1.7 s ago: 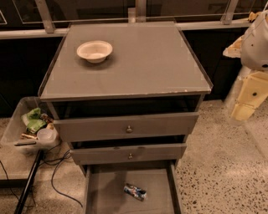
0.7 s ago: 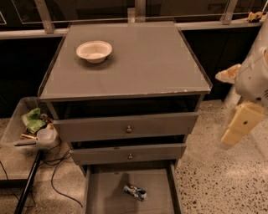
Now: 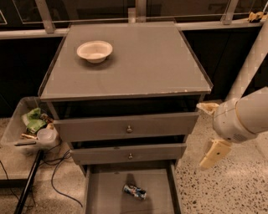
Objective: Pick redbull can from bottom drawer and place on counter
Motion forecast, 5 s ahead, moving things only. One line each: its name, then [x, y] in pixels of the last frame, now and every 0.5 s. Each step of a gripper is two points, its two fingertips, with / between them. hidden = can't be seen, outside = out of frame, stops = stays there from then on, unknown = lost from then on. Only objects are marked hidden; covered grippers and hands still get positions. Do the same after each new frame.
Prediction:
robot gripper: [197, 105]/[201, 168] [193, 109]/[195, 168] [191, 110]/[193, 168] [178, 124]/[179, 182] [171, 138]/[171, 195] [167, 151]/[167, 208] [165, 157]/[164, 211] [164, 159]/[162, 209] [160, 161]/[157, 209] [155, 164]/[152, 209] [152, 168]/[149, 211]

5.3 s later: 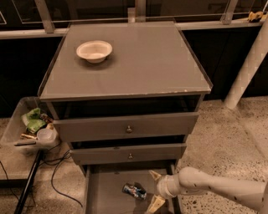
robot gripper: [150, 171]/[147, 212] [151, 172]/[147, 210] [152, 173]/[146, 208] [150, 175]/[144, 210] [148, 178]/[141, 212] [147, 180]/[139, 212] [146, 182]/[136, 212] [145, 184]/[135, 212] [144, 187]/[134, 212] [141, 191]/[135, 205] [142, 190]/[136, 203]

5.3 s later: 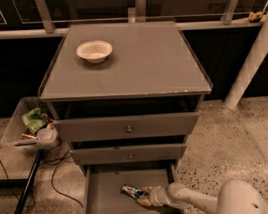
redbull can: [134, 192] [140, 185] [147, 183] [148, 183] [148, 183] [154, 172] [157, 167] [161, 165] [168, 159] [171, 148] [171, 123]
robot gripper: [142, 189]/[137, 201] [149, 182]/[144, 194] [156, 179]/[152, 192] [157, 177]/[153, 192] [158, 175]/[154, 191] [163, 165]/[161, 181] [166, 161]/[164, 177] [170, 158]/[169, 175] [178, 151]/[177, 171] [182, 139]/[182, 161] [184, 112]/[183, 138]

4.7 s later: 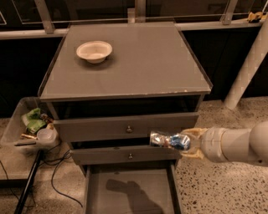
redbull can: [170, 140] [170, 120] [167, 112] [160, 91] [152, 70] [147, 58] [148, 61] [149, 63] [148, 65] [148, 66] [148, 69]
robot gripper: [181, 132]/[180, 154] [183, 110]/[181, 134] [180, 101]/[178, 125] [172, 80]/[171, 103] [165, 60]/[164, 81] [160, 47]/[159, 68] [160, 51]/[160, 71] [161, 53]/[159, 73] [161, 55]/[159, 74] [160, 56]/[158, 76] [159, 58]/[157, 79]

